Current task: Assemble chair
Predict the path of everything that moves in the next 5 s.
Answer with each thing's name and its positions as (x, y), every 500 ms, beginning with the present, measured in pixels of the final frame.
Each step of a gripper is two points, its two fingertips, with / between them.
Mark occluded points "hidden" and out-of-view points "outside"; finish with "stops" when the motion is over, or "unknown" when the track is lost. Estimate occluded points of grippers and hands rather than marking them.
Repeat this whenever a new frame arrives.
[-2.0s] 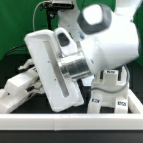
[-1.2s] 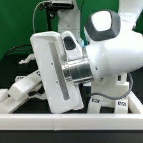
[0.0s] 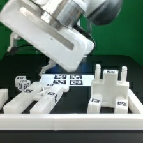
gripper: (16, 57)/(39, 74) (13, 55)/(36, 70) (25, 65)/(48, 79) (32, 70)/(55, 83) (21, 68)/(45, 76) (19, 67)/(43, 67) (24, 71)/(47, 71) (38, 84)/(60, 85) (37, 95)/(61, 95) (38, 98)/(61, 99) (41, 102)/(63, 104)

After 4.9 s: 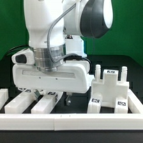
white chair back: (38, 97) (41, 97) (36, 82) (67, 54) (91, 52) (107, 53) (109, 57) (112, 61) (110, 62) (109, 66) (107, 71)
white chair seat with pegs: (109, 92) (109, 92) (109, 92) (109, 92) (109, 92) (109, 92) (109, 92) (109, 92) (108, 92) (107, 92) (105, 93)
gripper: (42, 102)/(64, 104) (47, 103)/(56, 104) (44, 81)/(54, 81) (79, 55)/(91, 55) (85, 58)/(96, 58) (120, 55)/(131, 55) (120, 63)/(131, 64) (120, 63)/(132, 64) (119, 59)/(130, 59) (118, 68)/(129, 68) (116, 73)/(128, 74)

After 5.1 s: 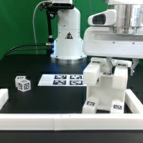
white chair back: (107, 71) (101, 77) (100, 78) stops
white chair seat with pegs: (105, 93) (100, 93) stops
gripper: (115, 74)/(127, 74) (110, 73)/(134, 75) (108, 73)/(134, 75) (98, 53)/(125, 53) (91, 55)/(118, 55) (59, 55)/(86, 53) (46, 61)/(71, 58) (34, 66)/(58, 63) (17, 73)/(39, 72) (15, 74)/(37, 73) (17, 77)/(38, 78)

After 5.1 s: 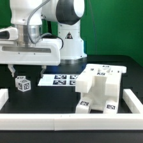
white cube nut: (24, 85) (24, 85) (24, 86) (24, 86) (23, 88) (22, 90) (22, 90) (22, 90) (23, 90) (24, 90) (42, 85)
gripper: (17, 77)/(38, 78) (15, 79)/(35, 79) (14, 81)/(34, 82) (15, 82)/(31, 83) (26, 83)/(27, 83) (35, 85)/(35, 85) (32, 81)/(41, 81) (14, 80)/(35, 81) (15, 86)/(34, 88) (20, 87)/(29, 87) (38, 82)/(47, 82)

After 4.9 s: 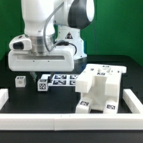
white cube nut: (43, 85) (40, 86) (40, 86) (40, 86) (40, 86) (40, 86) (41, 86) (49, 77) (62, 61) (75, 46) (92, 46)
gripper: (38, 82)/(46, 82) (35, 83)/(46, 83) (31, 83)/(51, 82) (28, 82)/(48, 81) (28, 83)/(49, 84) (33, 81)/(51, 83) (35, 83)/(47, 85) (39, 74)/(48, 75) (44, 65)/(53, 65) (60, 50)/(70, 50) (70, 45)/(81, 45)

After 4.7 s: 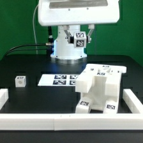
white cube nut: (80, 40) (100, 50) (116, 60) (115, 62) (115, 65) (114, 66) (114, 66) (115, 66) (115, 66) (114, 66) (113, 66)
gripper: (73, 43)/(84, 42) (76, 47)/(86, 47) (111, 63)/(121, 62) (109, 66)/(120, 66) (108, 69)/(119, 69) (108, 70)/(119, 70) (104, 70)/(123, 70) (106, 67)/(131, 66) (103, 66)/(128, 65) (106, 68)/(121, 68) (110, 67)/(119, 69)

